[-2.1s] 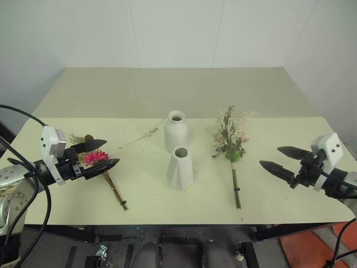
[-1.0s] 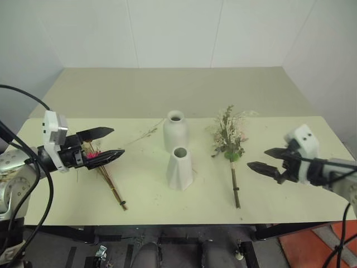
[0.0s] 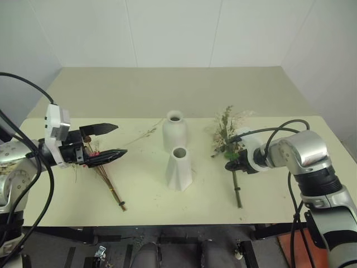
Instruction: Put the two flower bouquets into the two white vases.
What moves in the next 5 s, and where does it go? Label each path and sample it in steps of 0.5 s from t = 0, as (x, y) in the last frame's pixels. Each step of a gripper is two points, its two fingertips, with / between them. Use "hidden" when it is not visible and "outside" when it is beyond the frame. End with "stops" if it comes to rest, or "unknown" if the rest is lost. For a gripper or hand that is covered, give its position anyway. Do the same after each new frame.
pale rose and cream bouquet: (231, 146) (242, 114) (235, 45) (198, 27) (176, 26) (167, 37) (168, 53) (162, 70) stops
left gripper: (118, 127)/(128, 151) (117, 125)/(127, 148) (117, 111)/(127, 133) (115, 105)/(127, 124) (114, 109)/(125, 128) (111, 111)/(124, 131) (112, 113)/(125, 133) (108, 126)/(122, 143) (93, 160)/(112, 169) (100, 166)/(113, 172) (107, 172)/(115, 176)
right gripper: (229, 164)/(225, 167) (243, 138)/(239, 141) (224, 77)/(221, 79) (186, 49)/(183, 51) (167, 49)/(164, 50) (161, 64)/(158, 66) (166, 79)/(160, 82) (182, 94)/(166, 102) (204, 119)/(194, 135) (205, 118)/(200, 137) (207, 118)/(207, 140)

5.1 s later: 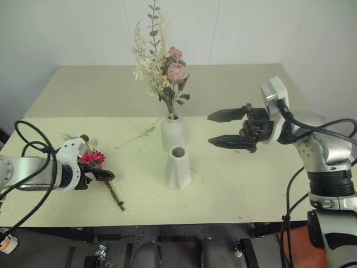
bright pink daisy bouquet: (95, 165) (91, 155) (86, 142) (84, 113) (111, 80) (137, 46) (164, 53) (177, 57) (176, 52) (176, 61) (177, 77)
left gripper: (108, 174)/(115, 176) (105, 165)/(110, 167) (98, 155)/(102, 157) (98, 132)/(100, 134) (125, 105)/(128, 108) (153, 78)/(156, 82) (177, 88)/(180, 91) (189, 90)/(192, 94) (188, 86)/(191, 89) (187, 93)/(190, 97) (186, 108)/(189, 110)
right gripper: (207, 118)/(208, 140) (207, 117)/(208, 140) (208, 117)/(208, 139) (212, 118)/(212, 141) (223, 124)/(225, 148) (235, 130)/(237, 154) (236, 131)/(238, 155) stops

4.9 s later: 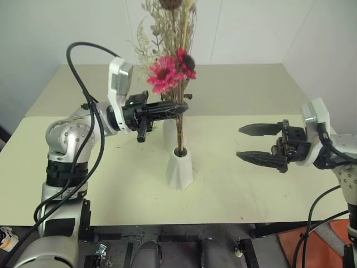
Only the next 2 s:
bright pink daisy bouquet: (176, 75) (180, 87) (184, 105) (186, 118) (186, 118)
left gripper: (186, 105)/(189, 108) (187, 118)/(190, 121) (177, 127)/(181, 138) (143, 129)/(150, 148) (117, 133)/(124, 151)

